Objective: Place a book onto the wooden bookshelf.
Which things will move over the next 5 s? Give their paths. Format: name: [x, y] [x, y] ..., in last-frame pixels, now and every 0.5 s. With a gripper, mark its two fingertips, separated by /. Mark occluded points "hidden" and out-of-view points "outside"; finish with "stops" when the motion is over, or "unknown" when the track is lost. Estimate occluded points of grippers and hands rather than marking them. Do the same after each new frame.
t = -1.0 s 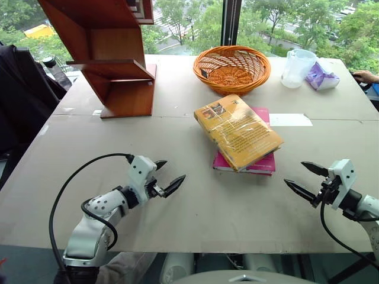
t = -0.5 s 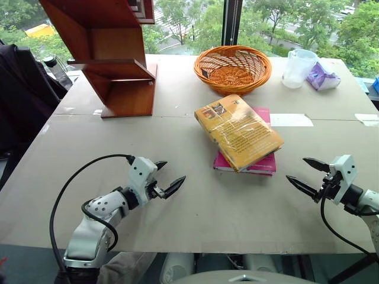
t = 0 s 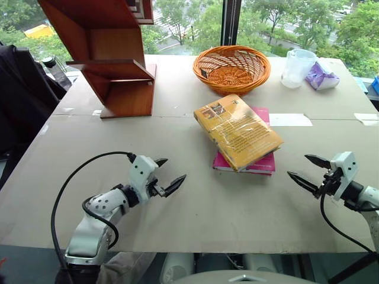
yellow hardcover book: [237, 131] [237, 131] [232, 130] [210, 138] [216, 138] [222, 137] [220, 134] [216, 56] [161, 35] [127, 45] [111, 46]
left gripper: [168, 159]/[187, 175] [164, 140]/[176, 163] [161, 135]/[174, 158] [159, 141]/[172, 161] [185, 141]/[188, 159] [210, 141]/[205, 156] [212, 145]/[208, 153] [194, 93]/[187, 97] [131, 34]/[130, 47] [108, 38]/[108, 51] [92, 38]/[93, 52]
right gripper: [304, 155]/[287, 172] [281, 114]/[278, 117] [257, 117]/[255, 120] [236, 123]/[235, 125] [248, 126]/[240, 140] [260, 129]/[246, 154] [262, 133]/[247, 159] [297, 102]/[285, 129] [285, 88]/[277, 116] [281, 85]/[271, 111] [287, 84]/[275, 108]

